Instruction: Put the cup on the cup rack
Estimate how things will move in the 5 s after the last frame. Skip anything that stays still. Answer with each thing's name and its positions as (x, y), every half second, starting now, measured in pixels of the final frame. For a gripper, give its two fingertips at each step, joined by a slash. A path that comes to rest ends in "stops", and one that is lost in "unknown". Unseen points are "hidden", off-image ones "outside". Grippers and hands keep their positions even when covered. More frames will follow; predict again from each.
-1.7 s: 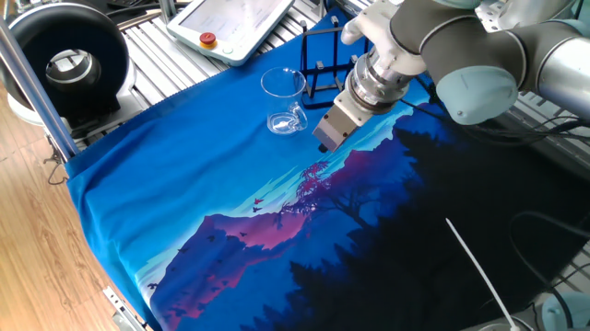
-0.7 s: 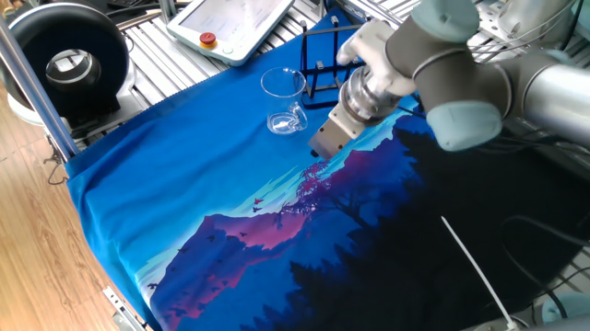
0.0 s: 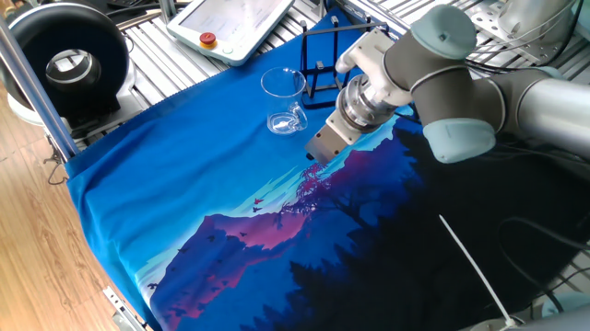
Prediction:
gripper: (309, 157)/(307, 145) (307, 158)/(305, 145) (303, 156)/(301, 144) (301, 155)/(299, 143) (300, 154)/(299, 142) (300, 152)/(298, 140) (299, 150)/(296, 138) (299, 148)/(296, 136) (300, 147)/(297, 135) stops

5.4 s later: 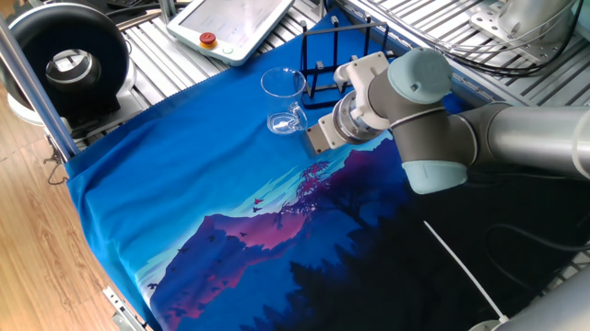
gripper: (305, 144)/(301, 132) (303, 143)/(299, 131) (299, 143)/(296, 131) (294, 145)/(290, 133) (292, 146)/(288, 134) stops

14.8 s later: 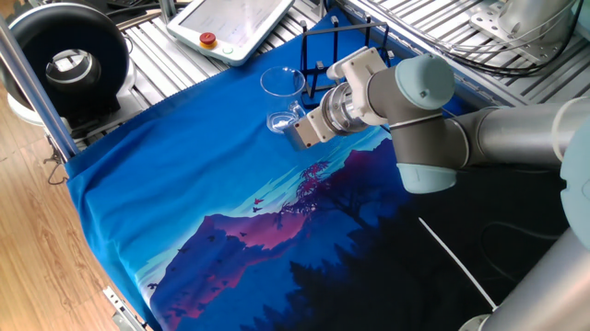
clear glass cup: (284, 101) (284, 101) (285, 100) (284, 99) (279, 98) (277, 96) (275, 93) stops
gripper: (293, 138)/(288, 128) (292, 136)/(287, 126) (291, 133)/(288, 126) (288, 129)/(286, 124) (283, 124)/(282, 120) (281, 118)/(279, 114) (279, 112)/(277, 108) (276, 108)/(274, 103) (275, 103)/(274, 98) stops

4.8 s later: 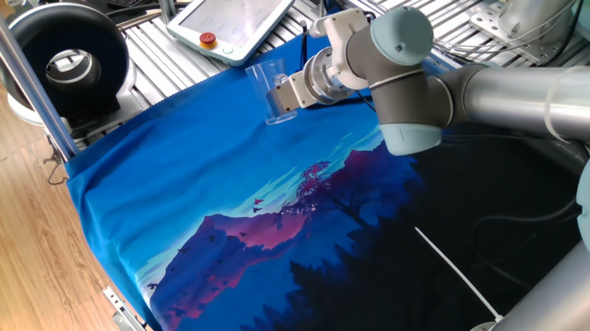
clear glass cup: (273, 91) (274, 92) (285, 106) (285, 106) (289, 105) (293, 105) (293, 104) (294, 104) (299, 106) (302, 107) (306, 109)
gripper: (275, 100)/(273, 96) (275, 99)/(274, 95) (275, 98)/(273, 94) (275, 97)/(273, 93) (276, 94)/(274, 90) (277, 92)/(276, 87) (277, 90)/(276, 85) (278, 88)/(277, 84) (282, 89)/(280, 84) (284, 90)/(283, 85) (288, 91)/(286, 87)

